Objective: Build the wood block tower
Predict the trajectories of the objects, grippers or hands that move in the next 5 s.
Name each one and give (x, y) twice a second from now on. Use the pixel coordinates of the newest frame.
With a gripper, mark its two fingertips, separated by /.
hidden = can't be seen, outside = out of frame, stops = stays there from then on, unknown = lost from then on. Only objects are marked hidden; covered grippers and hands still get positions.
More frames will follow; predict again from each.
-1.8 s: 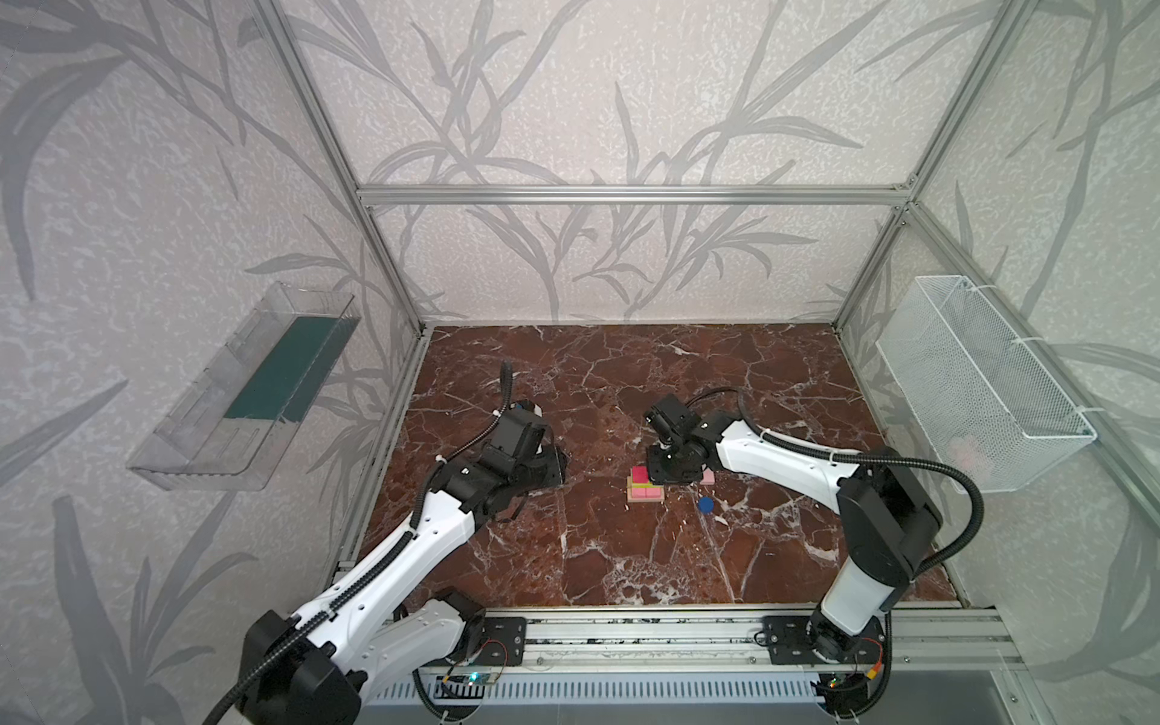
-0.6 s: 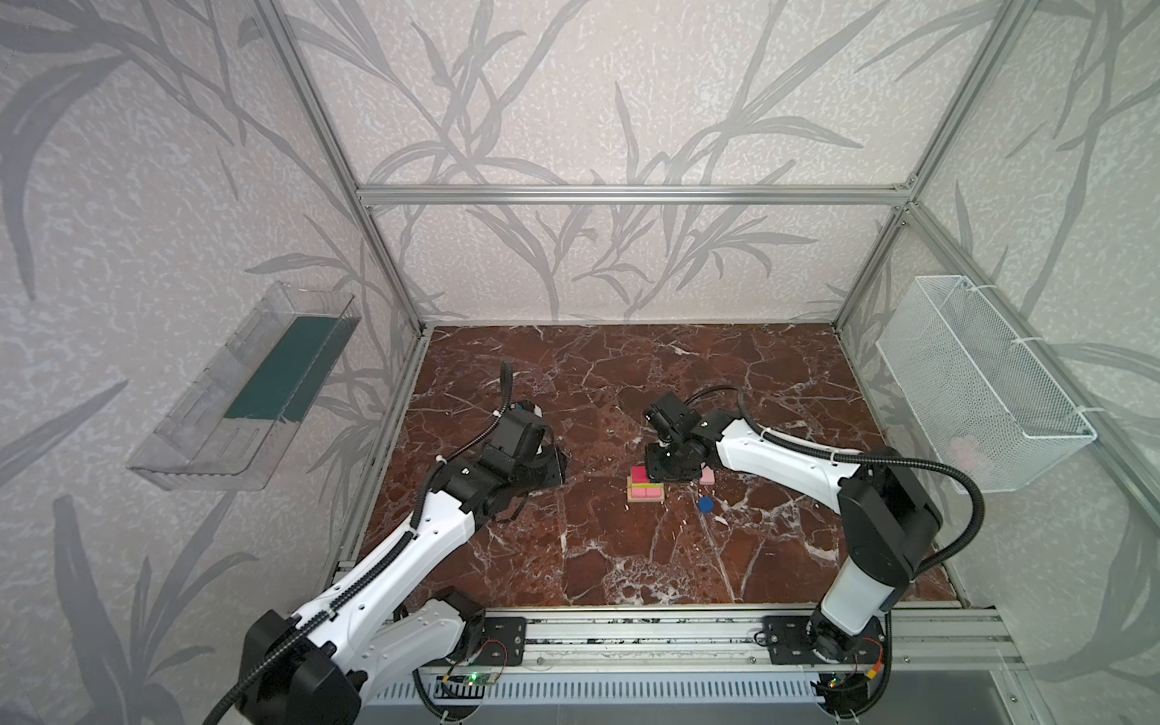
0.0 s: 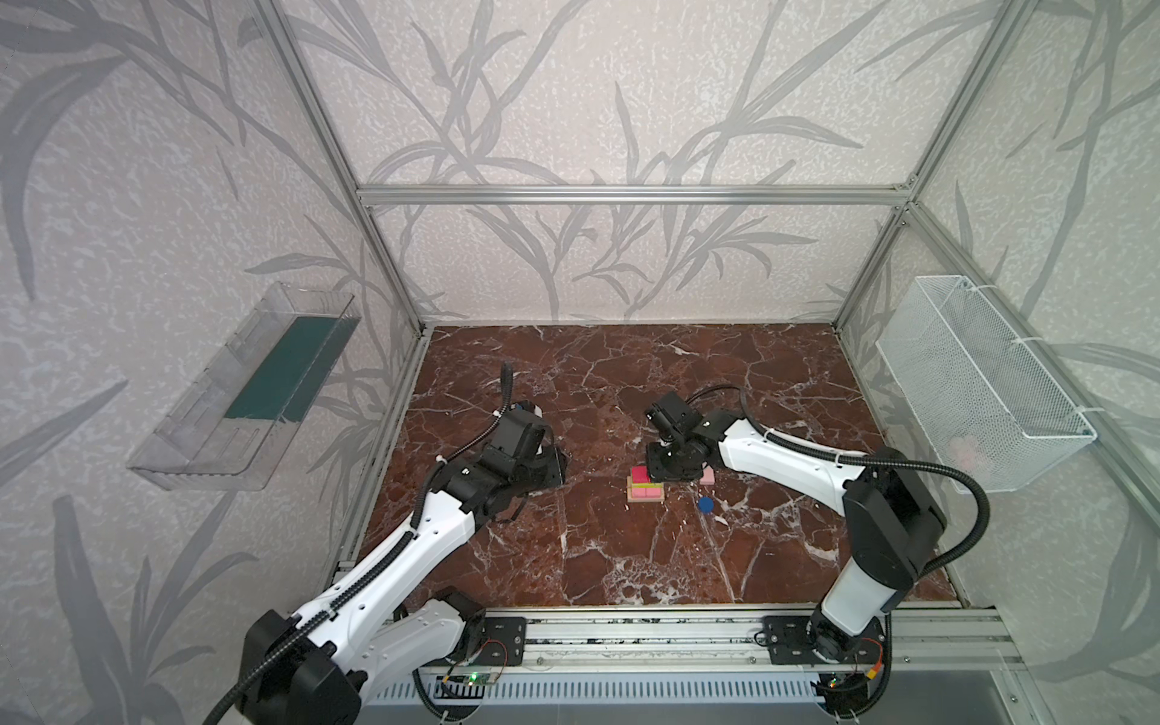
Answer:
robot's left gripper: (548, 465)/(565, 461) (556, 469)/(576, 465) (586, 464)/(606, 461) (605, 463)/(621, 460) (620, 466)/(634, 464) (626, 469)/(638, 467) (631, 468)/(641, 467) stops

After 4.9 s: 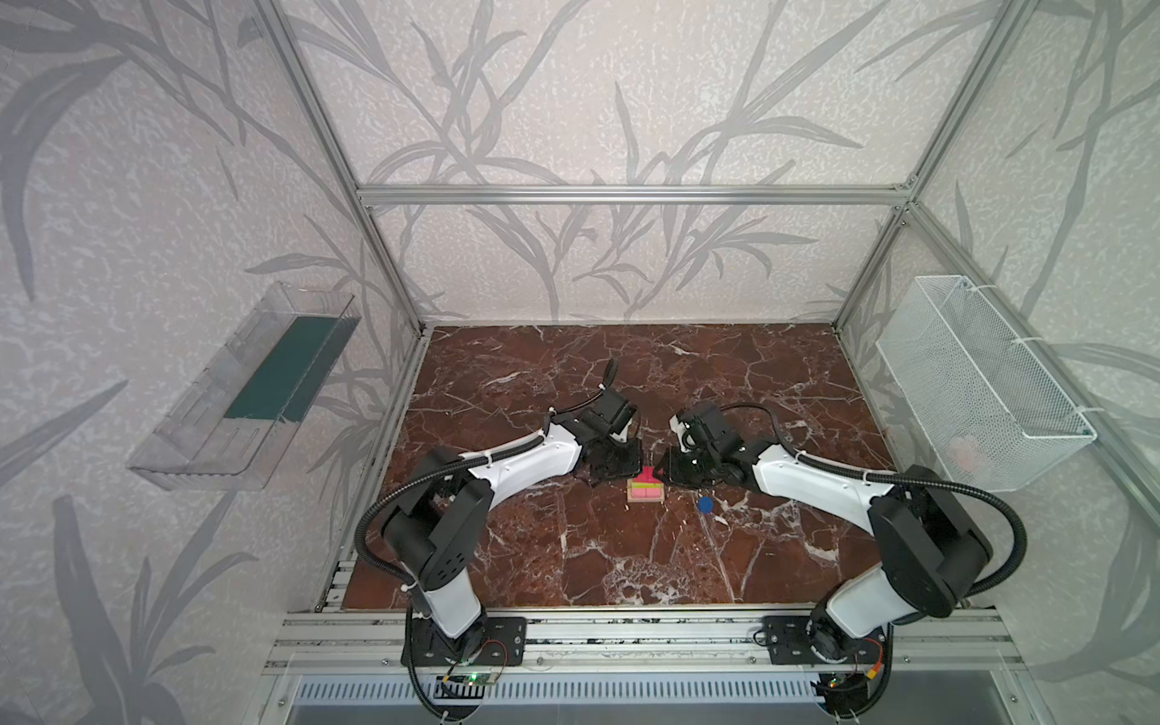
robot's left gripper: (637, 472)/(644, 471) (635, 473)/(642, 472) (634, 474)/(641, 473) (633, 475)/(641, 474) (630, 469)/(640, 468) (614, 451)/(627, 450) (581, 452)/(596, 451) stops
robot's right gripper: (654, 473)/(662, 475) (653, 473)/(663, 476) (654, 474)/(662, 475) (652, 473)/(664, 476) (654, 464)/(672, 468) (684, 469)/(693, 471) (699, 485)/(699, 485) (690, 482)/(690, 482) (697, 480)/(697, 480) (708, 480)/(708, 480) (714, 469)/(714, 469)

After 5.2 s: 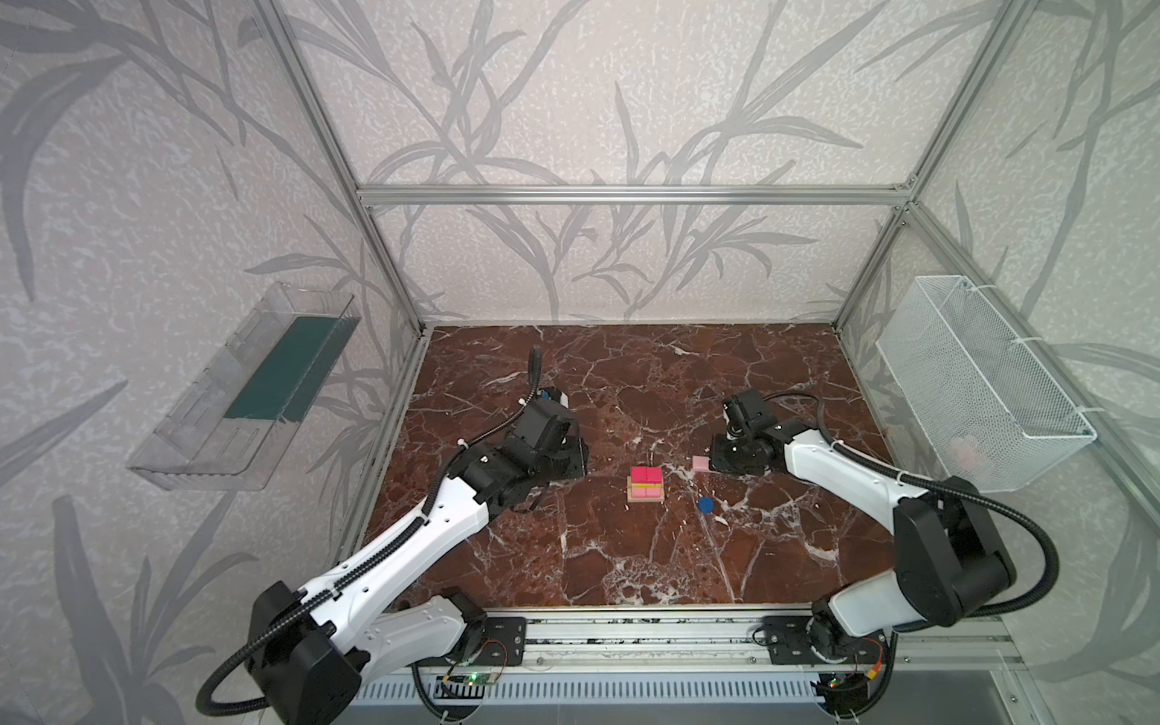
robot's right gripper: (718, 461)/(718, 461) (705, 448)/(738, 451) (694, 461)/(733, 462) (690, 461)/(728, 462) (691, 462)/(725, 463) (691, 461)/(722, 462) (688, 460)/(716, 460) (690, 462)/(717, 462) (689, 463)/(717, 464) (690, 463)/(716, 464) (685, 446)/(712, 446)

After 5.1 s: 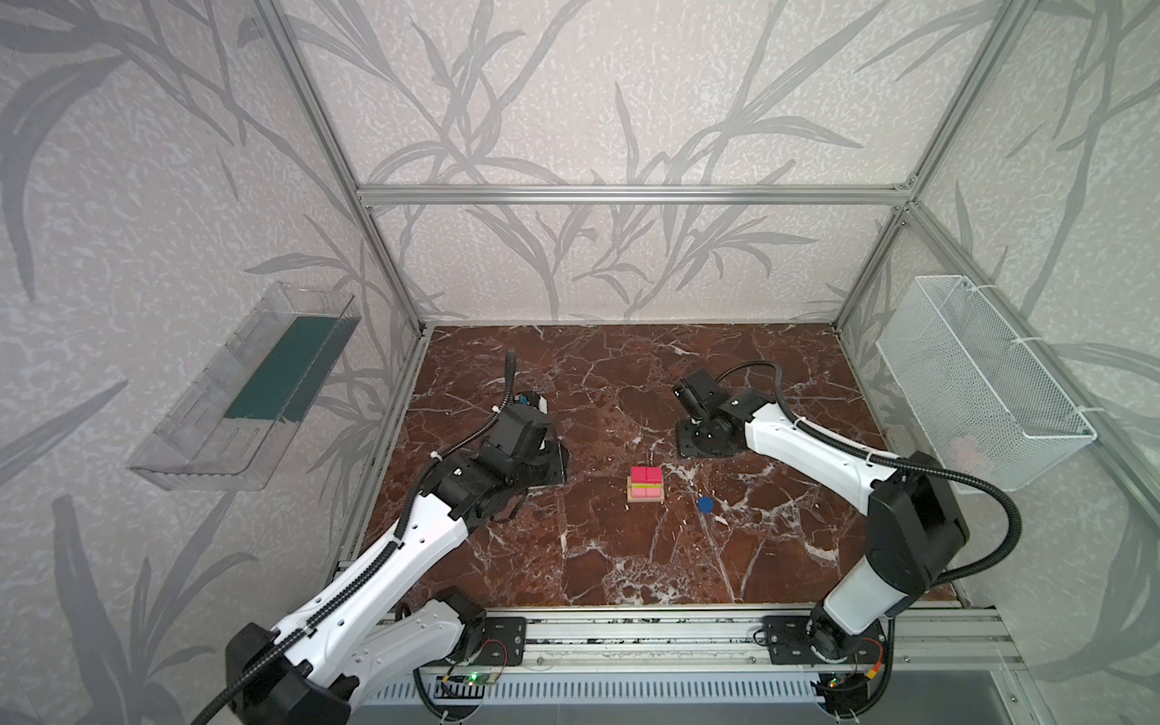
robot's right gripper: (681, 446)/(707, 445) (651, 456)/(678, 452) (637, 470)/(665, 466) stops

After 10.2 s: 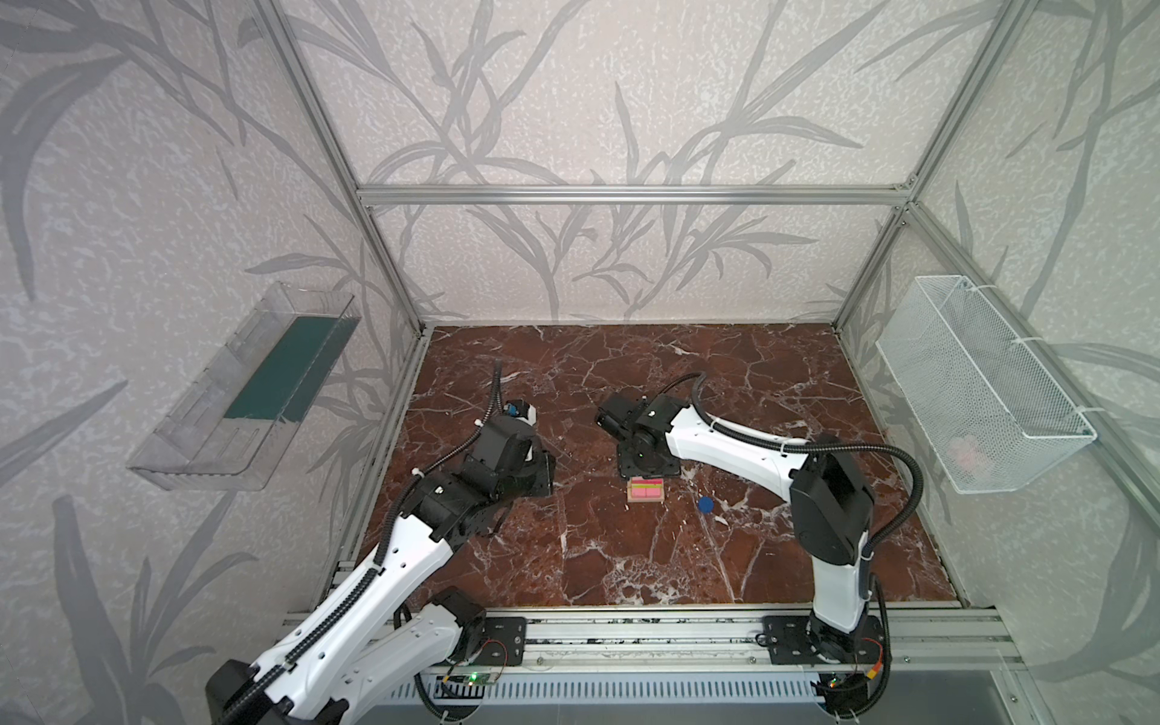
robot's left gripper: (537, 463)/(554, 462) (537, 463)/(554, 462) (539, 466)/(556, 465) (558, 471)/(563, 471) (596, 479)/(596, 479) (642, 479)/(642, 479) (689, 481)/(693, 482) (700, 489)/(718, 497) (696, 497)/(721, 510) stops
robot's right gripper: (630, 470)/(662, 469) (627, 465)/(664, 463) (641, 455)/(689, 453) (676, 458)/(715, 459) (706, 465)/(714, 466) (734, 472)/(734, 472) (764, 472)/(770, 474) (791, 479)/(806, 485) (803, 485)/(819, 492) stops

